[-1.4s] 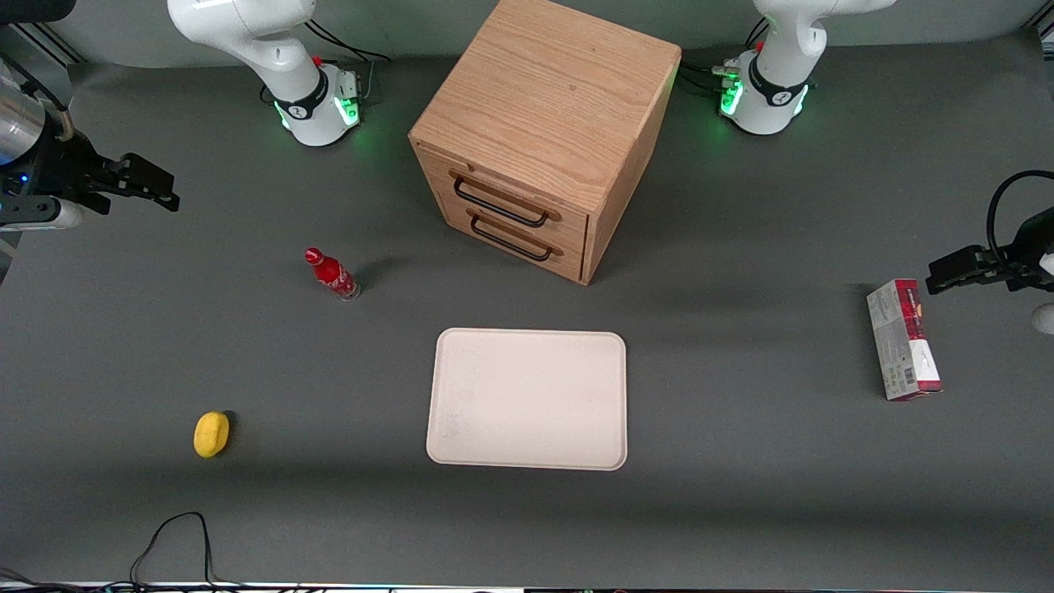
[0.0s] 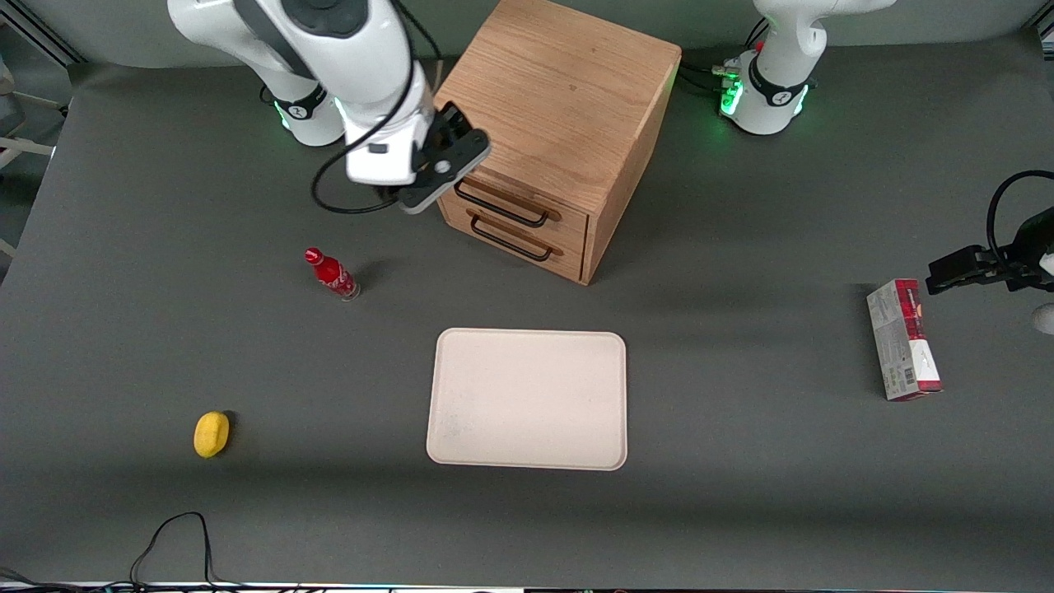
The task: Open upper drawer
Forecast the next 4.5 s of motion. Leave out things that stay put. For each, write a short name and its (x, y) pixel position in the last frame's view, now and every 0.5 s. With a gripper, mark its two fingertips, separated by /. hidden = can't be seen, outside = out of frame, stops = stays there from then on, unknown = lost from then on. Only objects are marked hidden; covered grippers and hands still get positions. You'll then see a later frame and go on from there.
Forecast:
wooden upper drawer with black handle: (532, 145) (532, 145) (532, 145) (532, 145) (522, 163) (497, 208) (468, 260) stops
left gripper: (479, 148)/(459, 132) (517, 171)/(496, 155) (520, 184)/(499, 170) (510, 198)/(499, 187) (493, 226)/(488, 218) (460, 273)/(452, 264) (418, 320)/(405, 306) (358, 297)/(351, 279) (297, 273)/(296, 253) (219, 201)/(215, 180)

